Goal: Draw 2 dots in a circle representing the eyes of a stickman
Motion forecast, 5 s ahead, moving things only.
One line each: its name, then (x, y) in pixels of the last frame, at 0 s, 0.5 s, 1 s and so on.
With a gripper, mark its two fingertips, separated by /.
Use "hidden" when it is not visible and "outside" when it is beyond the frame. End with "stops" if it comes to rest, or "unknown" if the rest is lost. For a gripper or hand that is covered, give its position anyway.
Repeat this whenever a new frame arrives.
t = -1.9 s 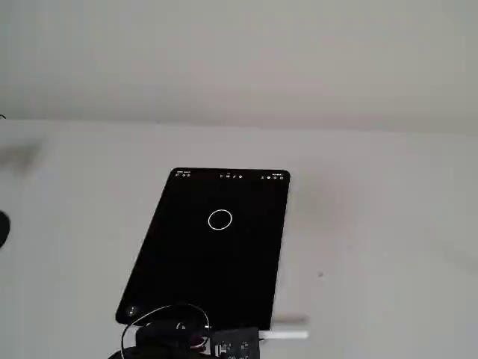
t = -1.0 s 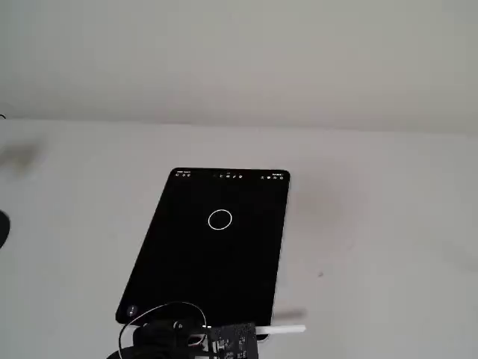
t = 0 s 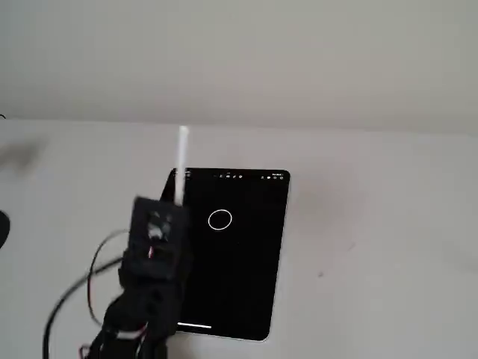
white stylus: (180, 185) (187, 145) (202, 152) (206, 157) (210, 163) (214, 168) (216, 168) (216, 169) (220, 167) (233, 159) (231, 165)
black robot gripper: (182, 219)/(173, 218) (193, 182)/(184, 182) (206, 186)/(197, 185) (210, 191)/(201, 190) (214, 195)/(205, 194) (218, 198)/(209, 197) (220, 199)/(212, 198) (221, 199)/(212, 198) (223, 198)/(214, 197) (233, 192)/(224, 190) (232, 197)/(223, 195)

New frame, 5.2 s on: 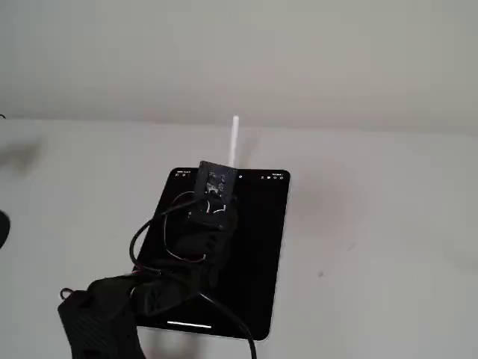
white stylus: (231, 168) (231, 169) (235, 174) (249, 185) (263, 196) (266, 226) (249, 295) (254, 328) (256, 333) stops
black robot gripper: (232, 198)/(223, 197) (232, 199)/(223, 198) (231, 201)/(224, 199) (231, 204)/(226, 200) (231, 207)/(229, 201) (226, 233)/(225, 225) (211, 303)/(209, 295) (215, 331)/(215, 323) (217, 336)/(217, 328) stops

